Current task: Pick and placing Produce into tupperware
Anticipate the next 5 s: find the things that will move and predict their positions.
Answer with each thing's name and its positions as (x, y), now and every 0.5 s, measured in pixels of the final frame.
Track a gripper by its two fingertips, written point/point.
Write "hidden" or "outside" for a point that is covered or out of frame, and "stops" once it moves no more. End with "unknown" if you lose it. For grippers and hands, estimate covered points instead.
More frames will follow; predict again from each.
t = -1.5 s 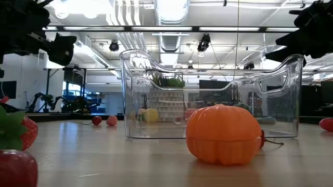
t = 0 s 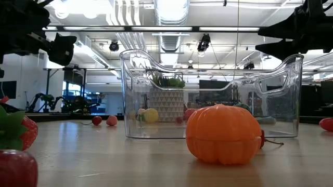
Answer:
robot's left gripper: (75, 47)/(53, 32) (75, 47)/(53, 32) (75, 47)/(53, 32) (75, 47)/(53, 32) (75, 47)/(53, 32) (75, 47)/(53, 32) (75, 47)/(53, 32) (75, 47)/(53, 32) (75, 47)/(53, 32) (76, 47)/(54, 32) (87, 35)/(75, 18)
robot's right gripper: (256, 36)/(254, 49) (256, 37)/(254, 50) (256, 37)/(254, 50) (256, 37)/(254, 50) (256, 37)/(254, 50) (256, 37)/(254, 50) (256, 37)/(254, 50) (256, 37)/(254, 50) (256, 28)/(254, 41) outside/(261, 16) (232, 10)/(239, 23)

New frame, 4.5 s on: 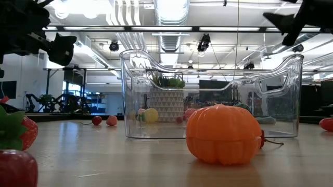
green toy watermelon: (242, 113) (242, 113) (242, 113) (242, 113) (242, 113) (242, 113) (242, 113) (242, 113) (242, 113) (242, 113) (240, 94)
robot's left gripper: (76, 47)/(54, 32) (87, 35)/(75, 18) (95, 23)/(90, 5) (114, 62)/(120, 51) (124, 64)/(129, 52) (118, 68)/(123, 56) (103, 80)/(109, 71) (97, 84)/(103, 77) stops
robot's right gripper: outside/(261, 16) (232, 10)/(239, 23) (221, 9)/(230, 20) (227, 43)/(240, 46) (240, 54)/(252, 54) (241, 61)/(253, 61) (236, 92)/(249, 94) (229, 97)/(251, 101) (228, 110)/(252, 113) (230, 120)/(254, 121) (231, 120)/(253, 121)

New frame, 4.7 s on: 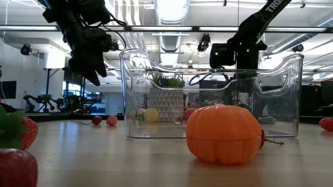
green toy watermelon: (242, 113) (239, 81) (236, 49) (230, 49) (198, 110) (150, 111) stops
dark red cherry: (97, 121) (97, 121) (97, 121) (97, 121) (97, 121) (97, 121) (97, 121) (97, 121) (99, 116) (100, 111) (101, 108)
robot's left gripper: (98, 84)/(104, 77) (99, 84)/(105, 78) (99, 84)/(105, 78) (101, 83)/(107, 76) (107, 80)/(113, 73) (104, 80)/(110, 79) (98, 101)/(92, 101) (96, 120)/(90, 123) (101, 120)/(98, 121) (99, 123)/(99, 123) (118, 89)/(118, 89)
robot's right gripper: (230, 119)/(254, 120) (232, 119)/(251, 120) (220, 75)/(237, 87) (221, 41)/(237, 63) (195, 51)/(217, 62) (209, 46)/(230, 52) (228, 67)/(245, 68) (232, 72)/(249, 75) (235, 76)/(254, 81) (233, 75)/(251, 80) (233, 75)/(251, 80)

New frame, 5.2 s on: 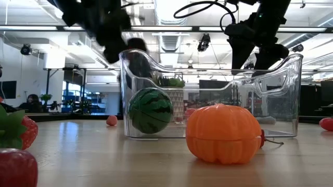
green toy watermelon: (151, 111) (151, 111) (151, 111) (159, 111) (168, 111) (168, 111) (163, 111) (159, 111) (162, 111) (164, 111) (170, 111)
red oblong toy fruit: (328, 124) (328, 124) (328, 124) (328, 124) (328, 124) (328, 124) (328, 124) (328, 124) hidden hidden (317, 98)
robot's left gripper: (135, 49)/(135, 47) (170, 30)/(169, 25) (179, 35)/(180, 12) (112, 62)/(113, 59) (97, 82)/(96, 82) (97, 83)/(97, 82) (100, 87)/(100, 86) stops
robot's right gripper: (233, 75)/(252, 81) (227, 66)/(246, 73) (227, 64)/(242, 69) (222, 65)/(236, 70) (220, 63)/(237, 71) (303, 87)/(323, 83) (332, 115)/outside outside outside (330, 134)/(331, 133) (300, 86)/(305, 91)

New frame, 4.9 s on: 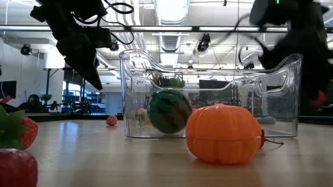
small pink toy fruit: (112, 121) (112, 121) (112, 121) (113, 121) (113, 121) (112, 121) (113, 120) (119, 114) hidden hidden hidden
robot's left gripper: (100, 88)/(100, 88) (100, 88)/(100, 87) (103, 90)/(102, 91) (108, 114)/(105, 118) (109, 117)/(107, 120) (113, 117)/(113, 118) (112, 124)/(111, 125) (127, 100)/(127, 100) (144, 39)/(144, 35) (150, 42)/(152, 27) (118, 30)/(121, 20)
robot's right gripper: (312, 101)/(316, 104) (237, 33)/(243, 48) (218, 30)/(232, 43) (237, 25)/(255, 38) (243, 38)/(260, 47) (244, 42)/(262, 51) (245, 45)/(262, 53) (245, 45)/(262, 54) (244, 45)/(261, 54) (248, 47)/(259, 55) (215, 59)/(226, 69)

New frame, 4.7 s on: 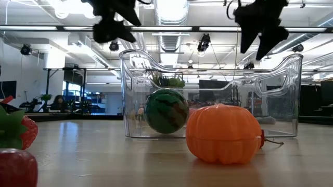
robot's left gripper: (133, 39)/(137, 27) (103, 33)/(106, 26) (81, 48)/(84, 45) (76, 59)/(82, 57) (80, 62)/(85, 60) stops
robot's right gripper: (242, 55)/(256, 61) (211, 77)/(217, 77) (192, 96)/(198, 99) (197, 106)/(199, 104) (193, 108)/(196, 108) (190, 111)/(192, 110) (187, 112)/(190, 112) (188, 117)/(191, 116) (187, 116)/(189, 115) (187, 116)/(189, 115) (190, 107)/(192, 107)

